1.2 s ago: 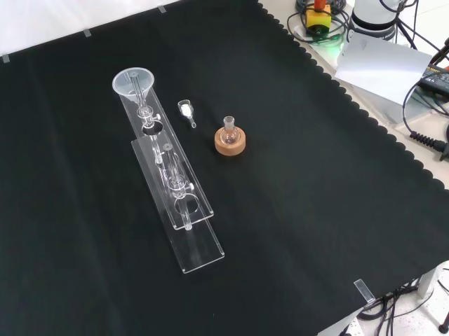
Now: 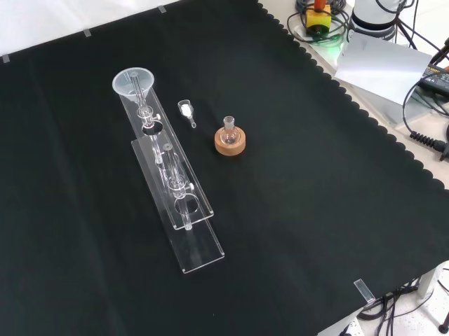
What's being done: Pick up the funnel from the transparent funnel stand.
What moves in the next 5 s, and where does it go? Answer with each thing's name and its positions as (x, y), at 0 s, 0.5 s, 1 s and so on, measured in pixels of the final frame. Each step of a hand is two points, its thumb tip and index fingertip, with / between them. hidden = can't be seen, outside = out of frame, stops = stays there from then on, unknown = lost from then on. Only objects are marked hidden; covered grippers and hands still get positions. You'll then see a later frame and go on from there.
white five-fingered robot hand: outside outside outside (153, 32)/(105, 24) (155, 52)/(97, 46) (160, 65)/(97, 61) (163, 77)/(95, 76) (169, 81)/(99, 84) (171, 82)/(103, 89) (171, 84)/(102, 91) (169, 86)/(101, 93)

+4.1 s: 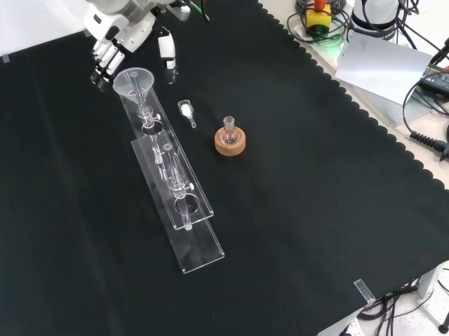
translucent plastic funnel: (135, 89) (135, 89) (135, 89) (135, 89) (135, 89) (134, 89) (134, 83) (135, 77) (139, 65) (149, 42) (156, 29)
white five-fingered robot hand: (172, 82)/(103, 90) (170, 84)/(102, 92) (169, 86)/(100, 94) (168, 88)/(99, 96) (166, 89)/(98, 97) (163, 89)/(98, 97) (162, 84)/(99, 91) (162, 79)/(101, 85) (167, 68)/(106, 72) (178, 47)/(116, 47) (185, 35)/(122, 32)

